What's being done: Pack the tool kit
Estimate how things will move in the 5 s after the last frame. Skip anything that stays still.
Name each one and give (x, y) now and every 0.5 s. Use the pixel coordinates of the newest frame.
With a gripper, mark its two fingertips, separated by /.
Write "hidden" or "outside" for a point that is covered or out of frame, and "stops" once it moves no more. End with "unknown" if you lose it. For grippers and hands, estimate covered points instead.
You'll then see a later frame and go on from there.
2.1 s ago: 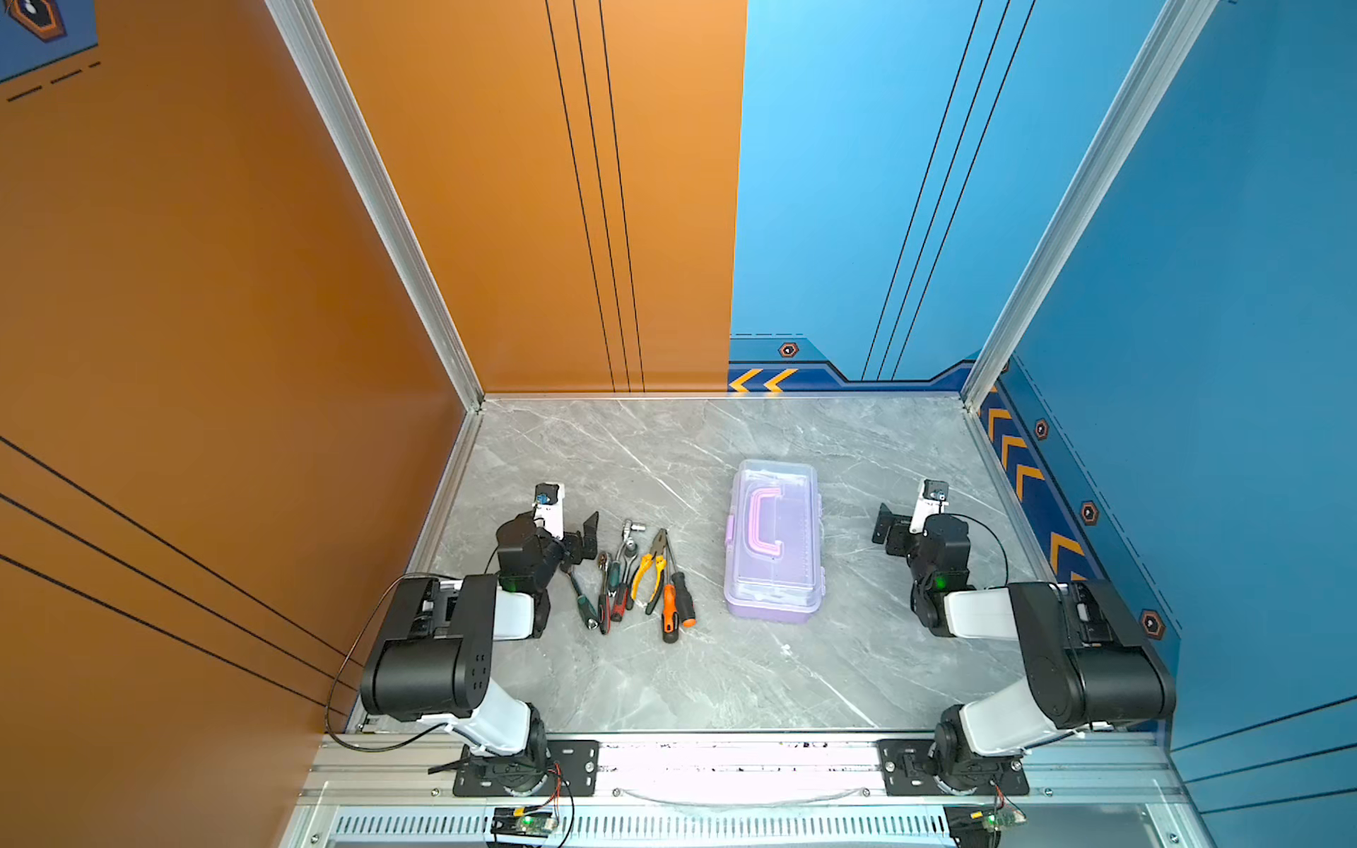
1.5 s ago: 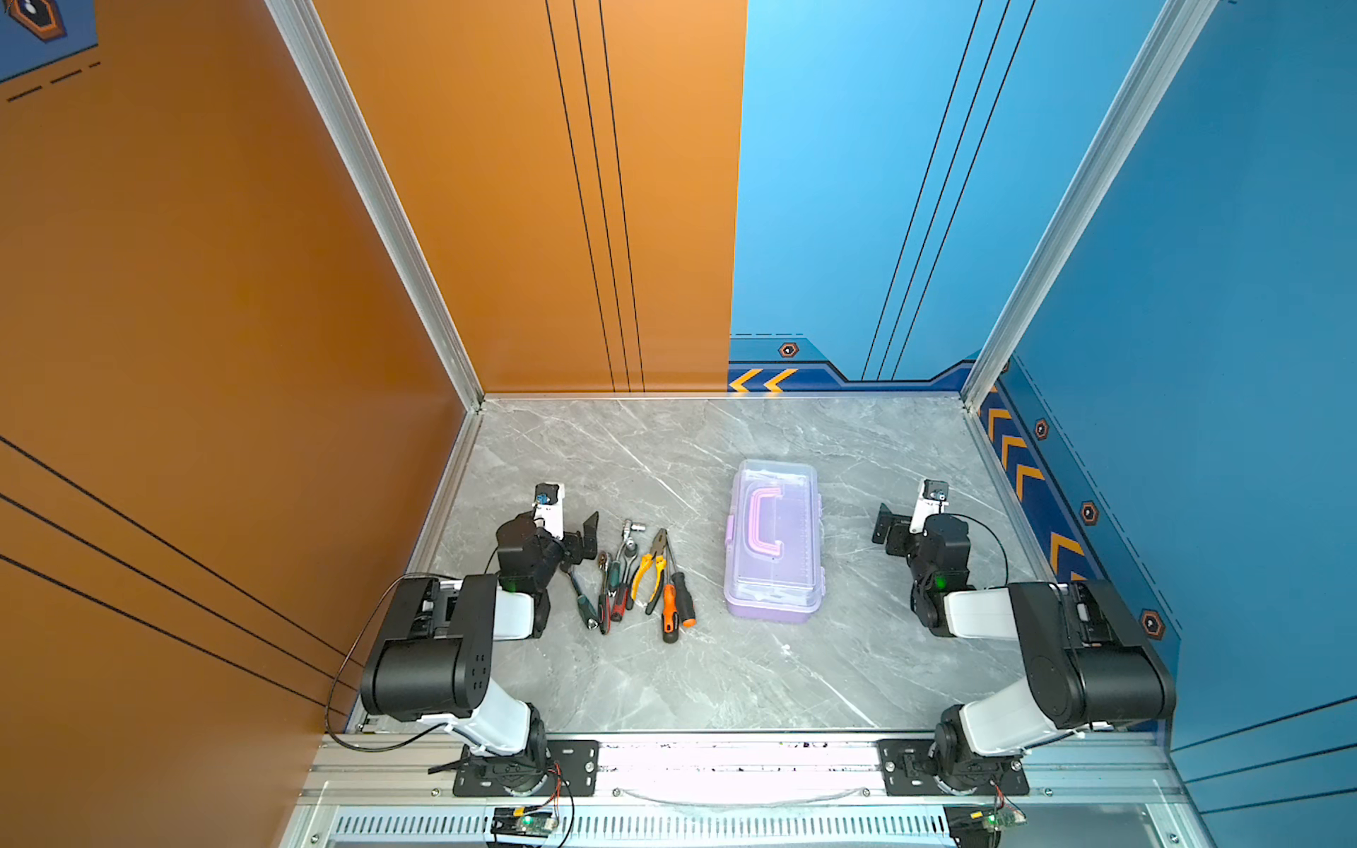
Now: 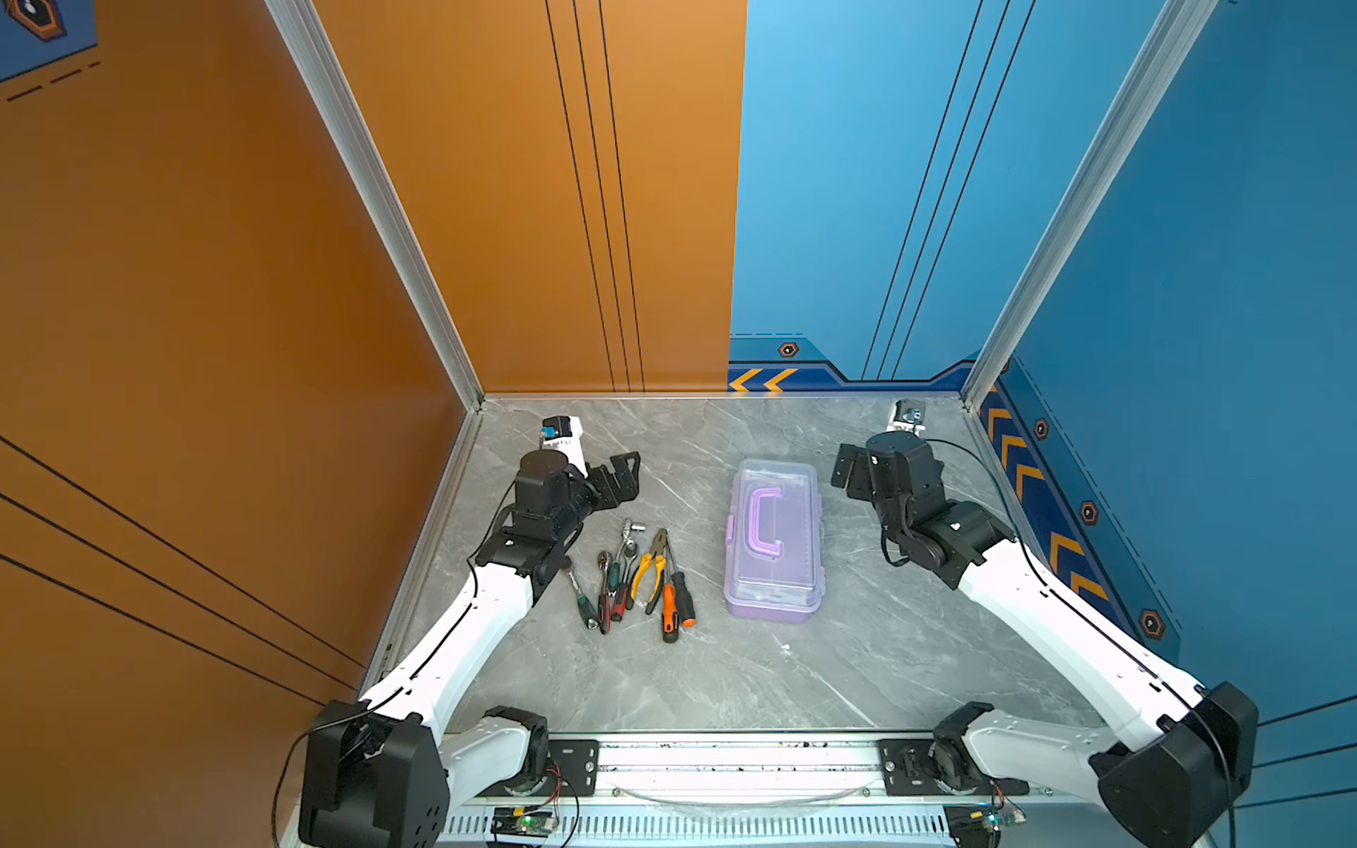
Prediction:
robot's left gripper: (590, 466)/(636, 456) (620, 500)/(663, 487) (669, 529)/(709, 523) (683, 539)/(721, 534) (684, 544)/(723, 538) (687, 544)/(724, 538) (684, 537)/(716, 530) (699, 528)/(729, 520) (711, 516)/(737, 506) (720, 500)/(739, 488) (723, 503)/(729, 487)
robot's right gripper: (847, 448)/(908, 460) (756, 514)/(794, 518) (735, 518)/(760, 525) (728, 512)/(752, 522) (722, 498)/(738, 512) (735, 505)/(740, 510) (737, 504)/(741, 508) (760, 482)/(759, 487) stops

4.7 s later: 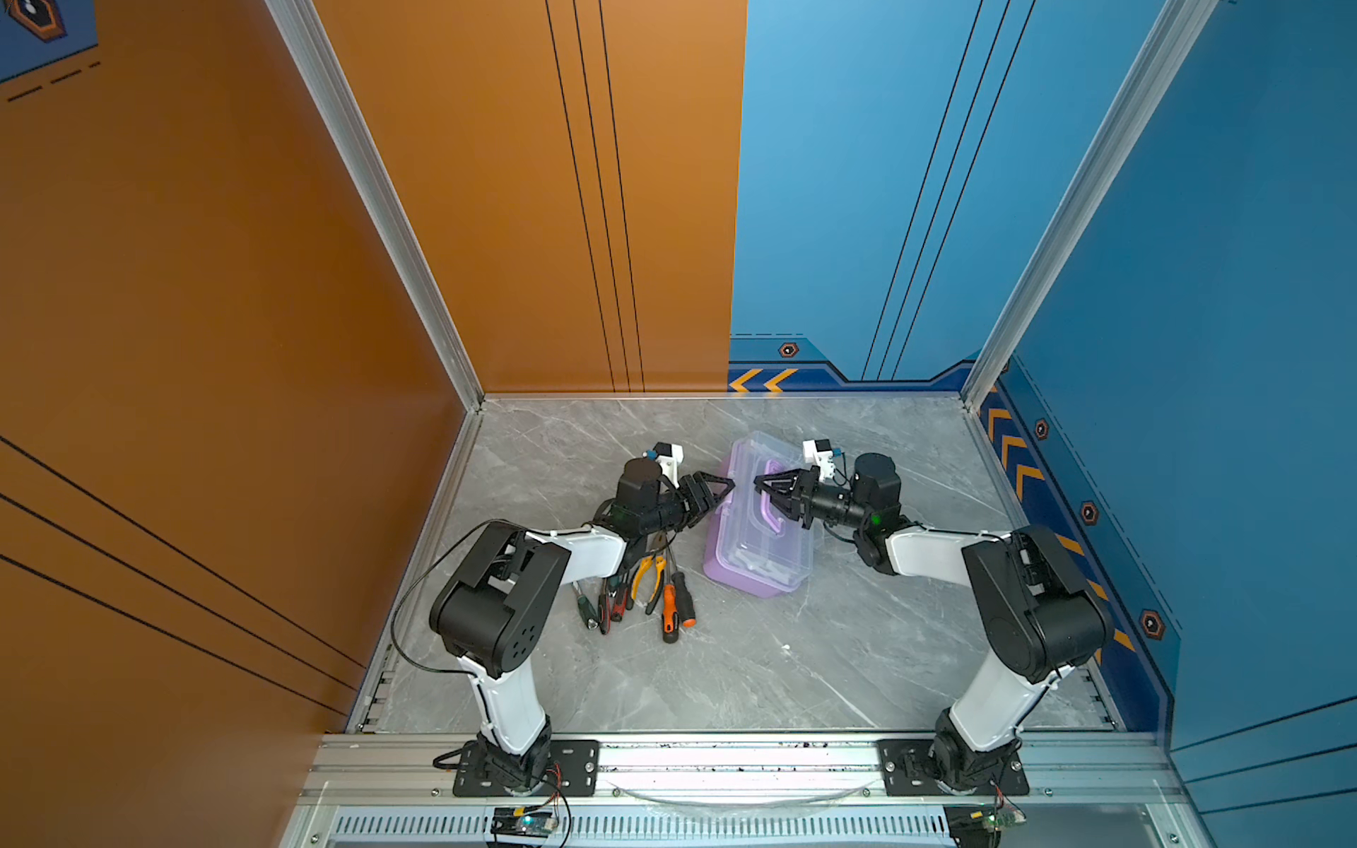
purple toolbox with clear lid: (763, 515) (768, 517) (759, 515) (754, 514) (763, 516) (789, 524) (801, 528) (812, 532) (809, 534) (806, 536) (791, 538)
robot's left gripper: (722, 498)/(736, 485) (721, 505)/(725, 488) (709, 508)/(712, 490) (707, 501)/(709, 484) (699, 515)/(703, 496) (709, 513)/(718, 496) (720, 524)/(730, 507) (722, 522)/(731, 505) (725, 516)/(735, 499) (728, 534)/(741, 518) (722, 538)/(742, 525)
robot's right gripper: (755, 484)/(756, 489) (750, 488)/(752, 492) (745, 491)/(746, 495) (743, 487)/(745, 492) (743, 488)/(746, 492) (755, 496)/(760, 499) (767, 502)/(782, 505) (792, 508)/(801, 507) (812, 505)/(818, 505) (813, 509)/(817, 509) (795, 509)/(798, 510)

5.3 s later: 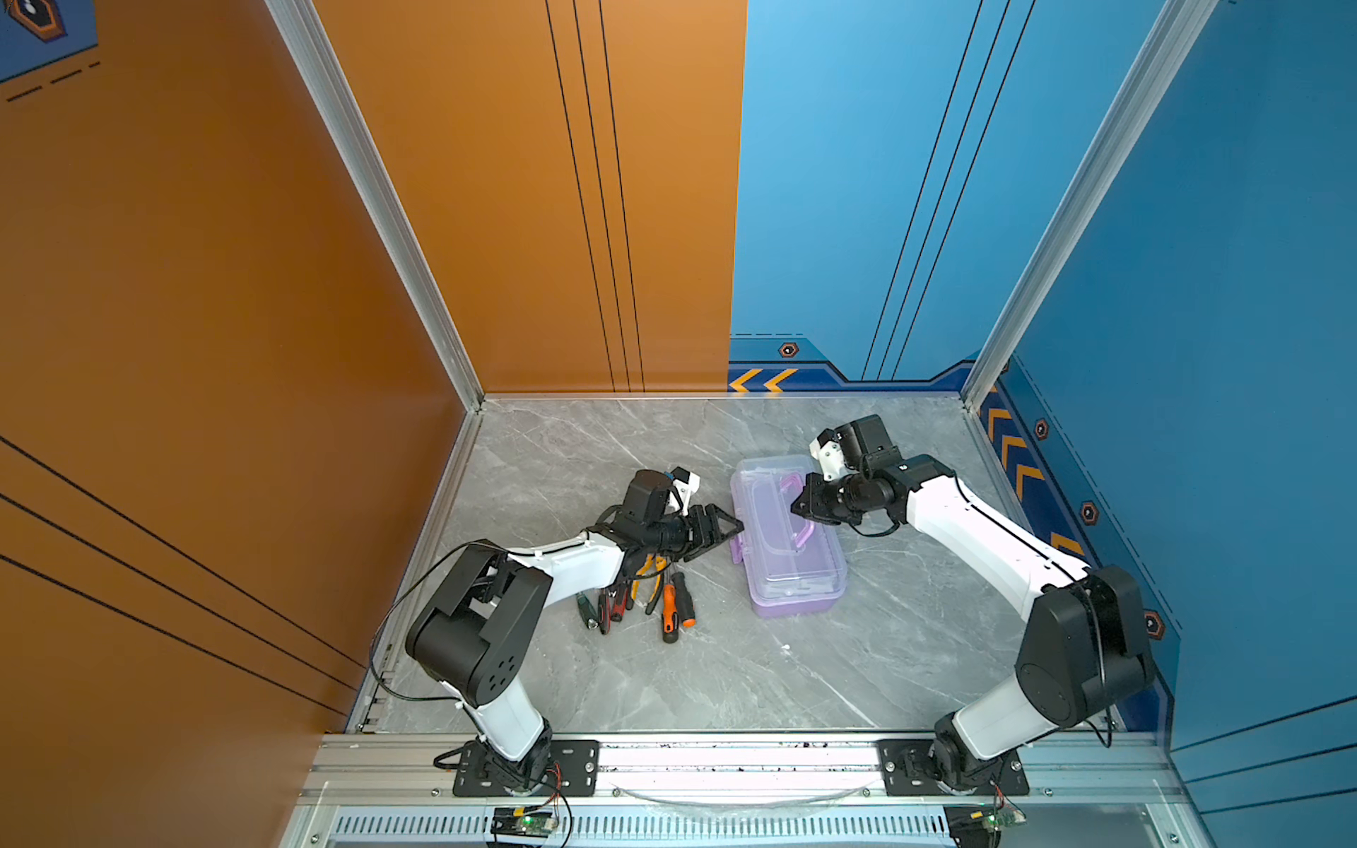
purple toolbox with clear lid: (789, 536) (784, 528) (787, 524) (782, 520) (778, 517) (778, 513) stops
robot's left gripper: (722, 539)/(742, 527) (722, 536)/(743, 524) (721, 535)/(741, 523) (715, 536)/(732, 526) (705, 533)/(725, 521) (691, 536)/(714, 525) (687, 533)/(710, 524) (701, 513)/(725, 506) (702, 519)/(725, 513) (707, 524)/(728, 519) (714, 519)/(727, 516)
robot's right gripper: (793, 508)/(797, 509) (800, 497)/(803, 499) (811, 494)/(813, 496) (808, 490)/(810, 492) (807, 488)/(809, 490) (810, 487)/(811, 489) (810, 480)/(811, 483) (810, 480)/(811, 483) (811, 480)/(811, 483) (810, 480)/(810, 482) (819, 480)/(821, 483)

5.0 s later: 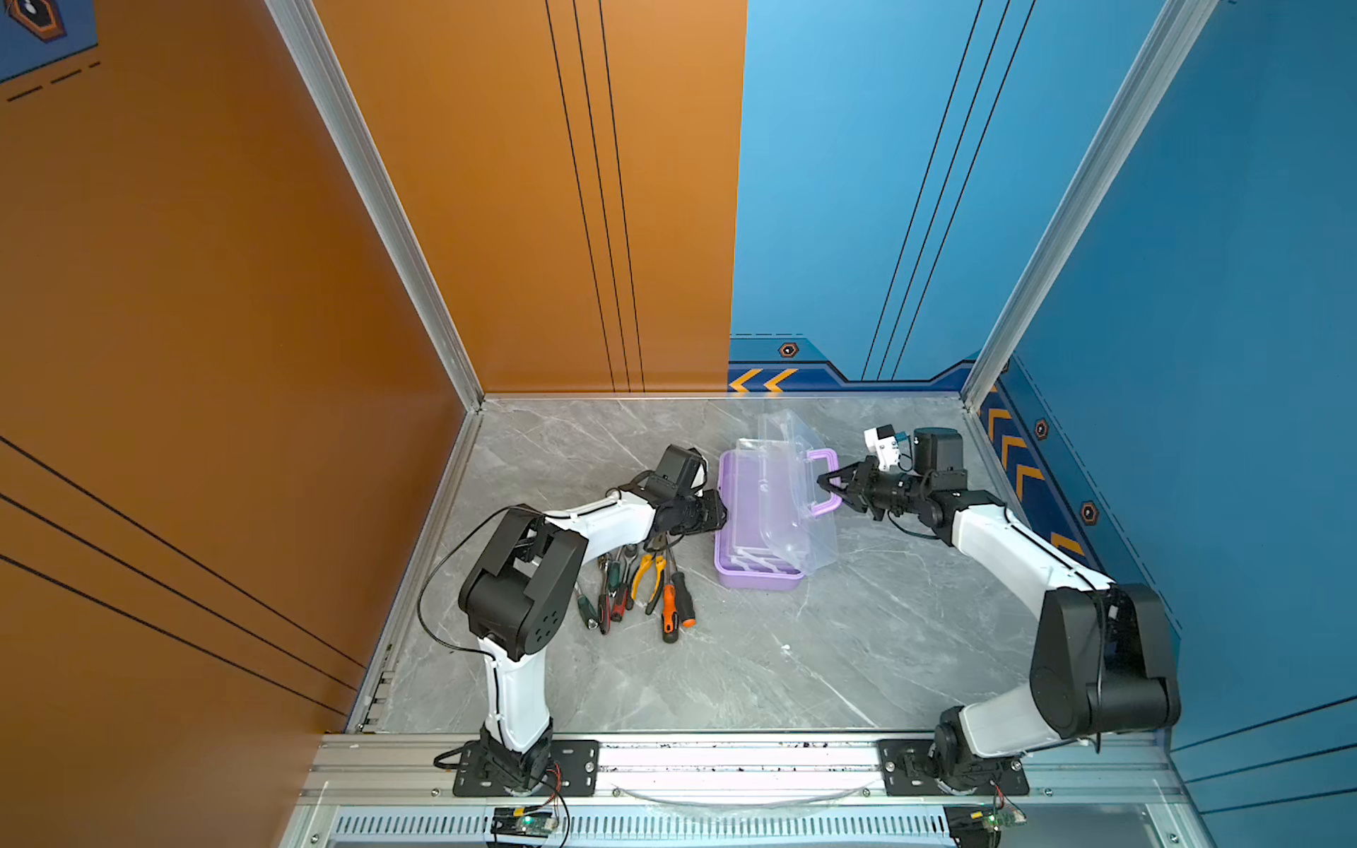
purple toolbox with clear lid: (776, 505) (791, 511) (799, 515) (806, 520) stops
robot's left gripper: (714, 519)/(727, 516) (716, 519)/(728, 516) (718, 520)/(731, 517) (722, 526)/(736, 522) (724, 531)/(740, 526) (708, 520)/(735, 515) (632, 508)/(681, 496) (578, 524)/(628, 504) (555, 547)/(599, 530) (550, 583)/(577, 570) (562, 586)/(580, 578)
robot's right gripper: (819, 480)/(821, 483) (860, 499)/(867, 504) (882, 477)/(898, 488) (881, 468)/(896, 481) (913, 435)/(927, 449) (855, 428)/(874, 434) (811, 470)/(830, 471) (799, 479)/(818, 478) (780, 500)/(796, 498) stops

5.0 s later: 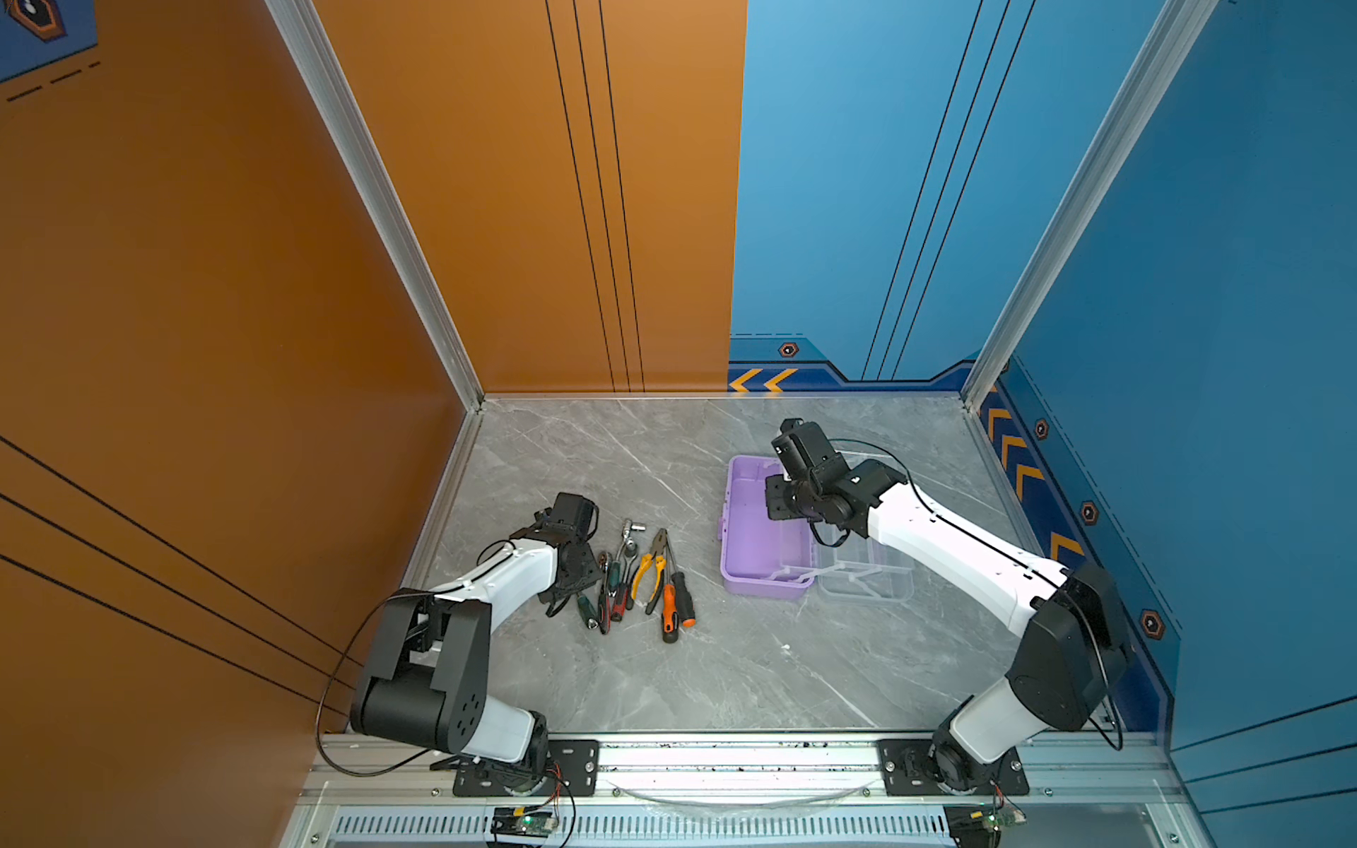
green-handled ratchet: (581, 598) (579, 597) (607, 572) (665, 528) (745, 531) stops
robot's left gripper: (562, 586)/(580, 578) (566, 581)/(574, 577) (572, 577)/(577, 575) (644, 509)/(650, 507) (749, 510)/(754, 509) (752, 518)/(758, 517) (747, 520)/(756, 519) (746, 518)/(762, 515) (734, 473)/(761, 472) (706, 488)/(736, 487) (608, 528)/(634, 521)
robot's right gripper: (771, 495)/(786, 494) (771, 495)/(785, 494) (772, 499)/(786, 498) (802, 487)/(816, 488) (830, 495)/(845, 498) (835, 495)/(849, 498) (832, 497)/(846, 499) (822, 490)/(836, 492) (794, 484)/(812, 485) (746, 499)/(776, 496) (731, 513)/(762, 507)

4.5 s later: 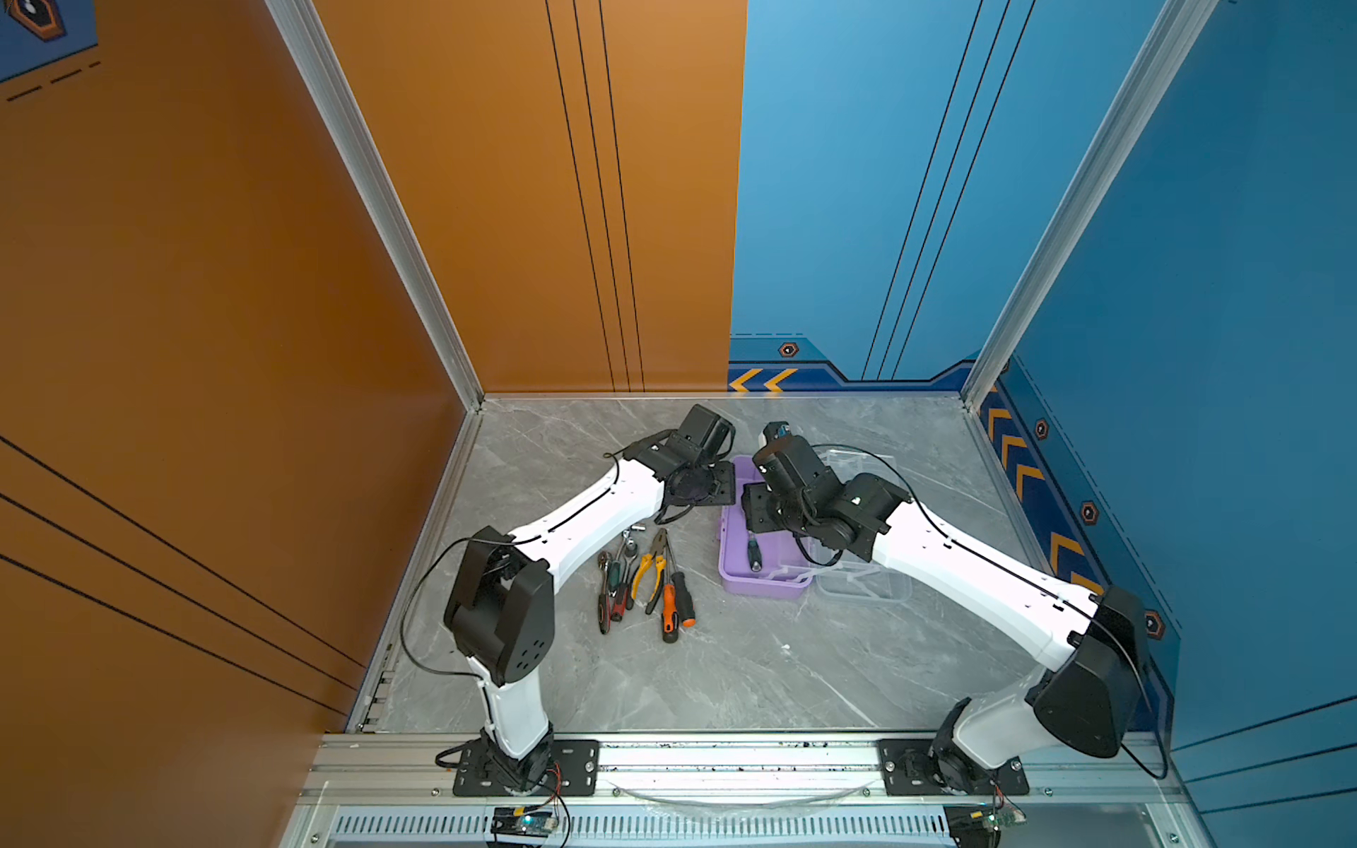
red and black ratchet: (604, 596) (604, 596) (603, 596) (601, 595) (600, 593) (615, 577) (687, 517) (742, 518) (751, 527) stops
robot's left gripper: (701, 490)/(732, 489) (604, 533)/(629, 526) (589, 588)/(605, 584) (595, 592)/(606, 589) (596, 587)/(600, 586) (606, 570)/(609, 570) (691, 499)/(694, 499) (746, 506)/(749, 506) (749, 521)/(753, 521) (747, 516)/(761, 516) (735, 481)/(752, 481)
robot's right gripper: (743, 501)/(774, 498) (730, 514)/(760, 508) (723, 524)/(750, 519) (721, 525)/(747, 520) (720, 529)/(746, 524) (726, 527)/(749, 527) (752, 494)/(760, 504) (791, 492)/(801, 503) (798, 501)/(811, 512) (799, 497)/(814, 509) (787, 501)/(807, 509)

